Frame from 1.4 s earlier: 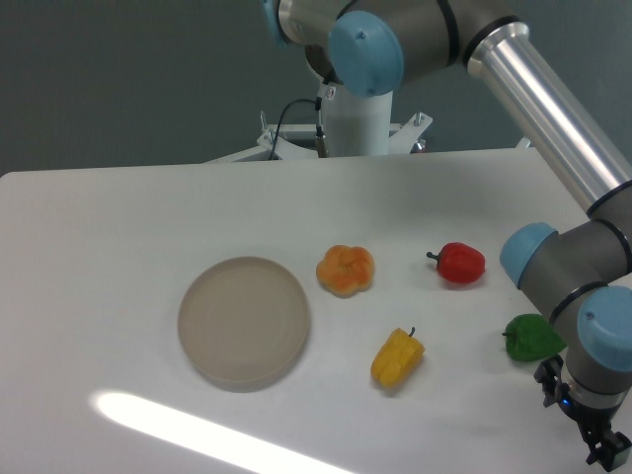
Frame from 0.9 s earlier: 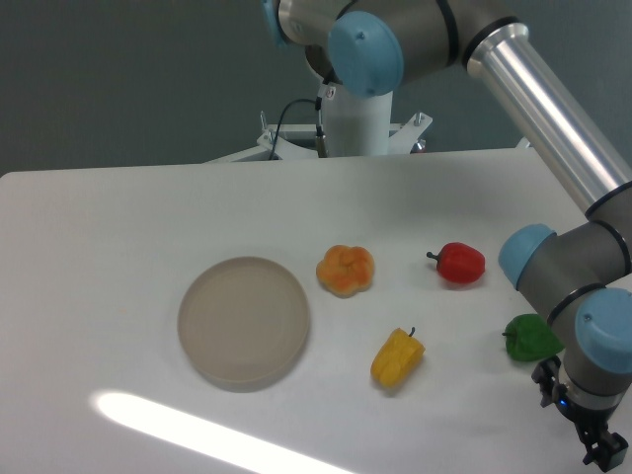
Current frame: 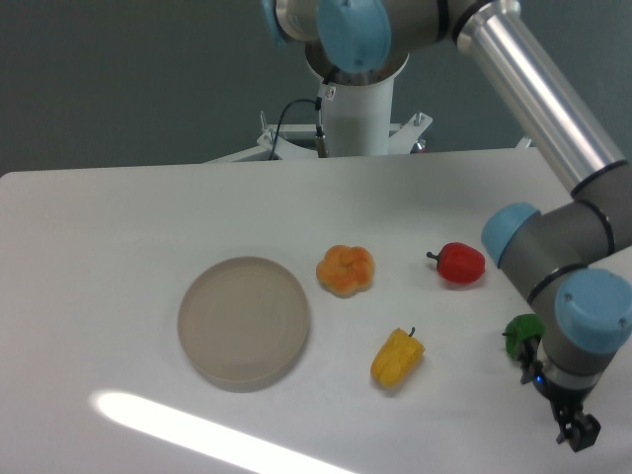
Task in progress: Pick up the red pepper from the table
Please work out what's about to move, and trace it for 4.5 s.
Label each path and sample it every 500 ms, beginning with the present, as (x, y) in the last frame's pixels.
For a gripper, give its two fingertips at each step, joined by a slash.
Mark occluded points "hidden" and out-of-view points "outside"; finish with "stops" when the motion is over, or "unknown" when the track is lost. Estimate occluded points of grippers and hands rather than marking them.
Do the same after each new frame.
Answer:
red pepper: (460, 264) (460, 264) (460, 264) (460, 264) (460, 264) (460, 264) (460, 264) (460, 264) (462, 264) (432, 285)
gripper: (563, 436)/(528, 381) (582, 364)/(565, 309) (551, 296)/(545, 245) (507, 275)/(504, 228) (476, 279)/(472, 234) (465, 283)/(463, 238) (465, 287)/(464, 242) (461, 284)/(460, 248) (465, 279)/(464, 259) (434, 300)/(430, 278)

